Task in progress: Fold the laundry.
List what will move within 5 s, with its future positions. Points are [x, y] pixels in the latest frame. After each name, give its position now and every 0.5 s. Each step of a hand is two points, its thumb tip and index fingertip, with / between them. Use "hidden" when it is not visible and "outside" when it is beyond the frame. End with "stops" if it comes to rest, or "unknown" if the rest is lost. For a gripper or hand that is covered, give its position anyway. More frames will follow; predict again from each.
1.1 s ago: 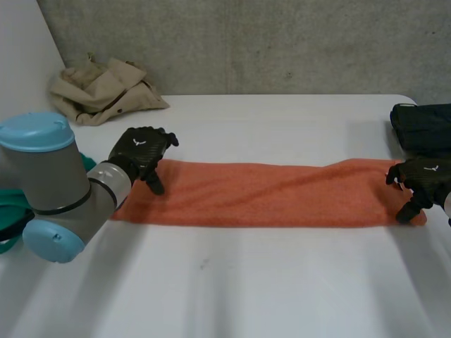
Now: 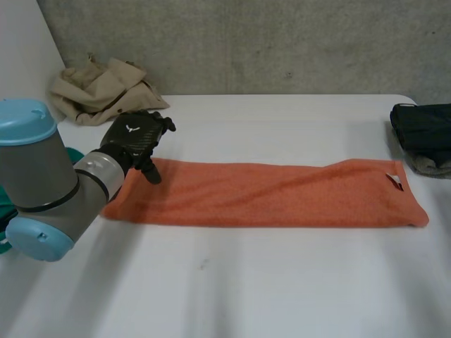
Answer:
orange towel: [269, 194] [269, 194] [269, 194] [271, 193] [288, 196] [304, 202] [290, 203] stops
left black-gloved robot hand: [156, 181]/[173, 130] [160, 186]/[177, 134] [160, 186]/[177, 134] [160, 186]/[177, 134] [158, 184]/[176, 132] [154, 178]/[171, 124] [151, 176]/[168, 119] [156, 184]/[173, 128] [152, 184]/[168, 127] [137, 177]/[151, 118] [144, 184]/[159, 126]
right black-gloved robot hand: outside [420, 213]/[413, 203] [412, 217]/[402, 194] [413, 218]/[403, 194] [422, 214]/[414, 205] outside [288, 187]/[264, 130] [328, 174]/[320, 135] [340, 164]/[335, 146] [321, 164]/[311, 121] [342, 161]/[338, 146]

